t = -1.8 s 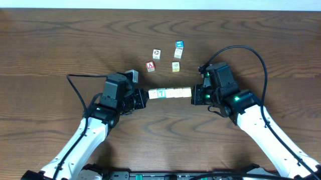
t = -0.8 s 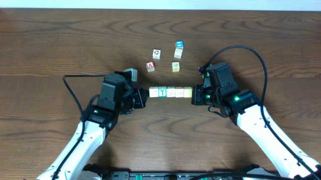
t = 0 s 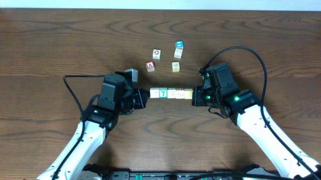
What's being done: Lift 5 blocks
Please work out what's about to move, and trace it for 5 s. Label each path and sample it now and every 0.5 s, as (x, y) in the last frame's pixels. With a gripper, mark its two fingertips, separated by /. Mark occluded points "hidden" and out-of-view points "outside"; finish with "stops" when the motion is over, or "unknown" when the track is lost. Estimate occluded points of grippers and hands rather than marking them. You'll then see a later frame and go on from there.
white picture block: (154, 93) (154, 94) (154, 97) (154, 98) (154, 100) (154, 102) (155, 103) (155, 105) (154, 108) stops
block with green 7: (163, 93) (163, 94) (163, 97) (162, 98) (162, 100) (162, 102) (163, 103) (163, 105) (162, 107) stops
white block with line drawing: (172, 93) (172, 94) (171, 97) (171, 98) (170, 100) (170, 102) (170, 103) (171, 105) (169, 107) stops
white block with blue side: (180, 93) (180, 94) (179, 98) (179, 98) (179, 100) (178, 102) (178, 103) (179, 105) (177, 106) (177, 108) (176, 109)
yellow-topped block: (189, 94) (188, 94) (188, 98) (187, 98) (187, 100) (186, 102) (186, 103) (186, 105) (185, 106) (184, 108) (184, 109)
robot's left gripper: (151, 93)/(151, 93) (151, 95)/(151, 95) (151, 98)/(152, 98) (151, 99)/(152, 99) (151, 101)/(152, 101) (151, 104)/(152, 104) (153, 105)/(153, 105) (153, 106)/(153, 106) (152, 109)/(153, 109) (152, 111)/(153, 111) (151, 112)/(151, 112)
robot's right gripper: (191, 94)/(191, 94) (191, 95)/(191, 95) (190, 98)/(190, 98) (190, 98)/(190, 98) (189, 101)/(189, 101) (189, 101)/(189, 101) (189, 104)/(189, 104) (189, 105)/(189, 105) (188, 107)/(188, 107) (188, 108)/(188, 108) (188, 110)/(188, 110)

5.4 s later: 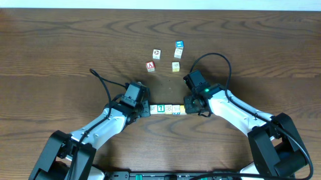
robot's left gripper: (144, 108)/(146, 108) (126, 76)/(141, 74) (124, 72)/(140, 70) (121, 55)/(138, 56) (72, 64)/(97, 66) (77, 93)/(100, 93) (84, 103)/(103, 102) stops
robot's right gripper: (192, 105)/(193, 105) (189, 66)/(213, 64) (195, 66)/(219, 65) (196, 66)/(219, 65) (196, 66)/(220, 65) (196, 66)/(220, 65) (196, 66)/(220, 65) (196, 66)/(220, 65) (196, 66)/(220, 65) (214, 65)/(246, 63) (250, 90)/(281, 92)

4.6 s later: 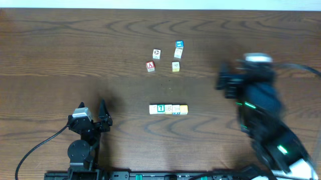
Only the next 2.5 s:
robot's right gripper: (226, 62)/(260, 62) (249, 93)/(280, 94) (239, 98)/(267, 99) (234, 101)/(261, 103) stops

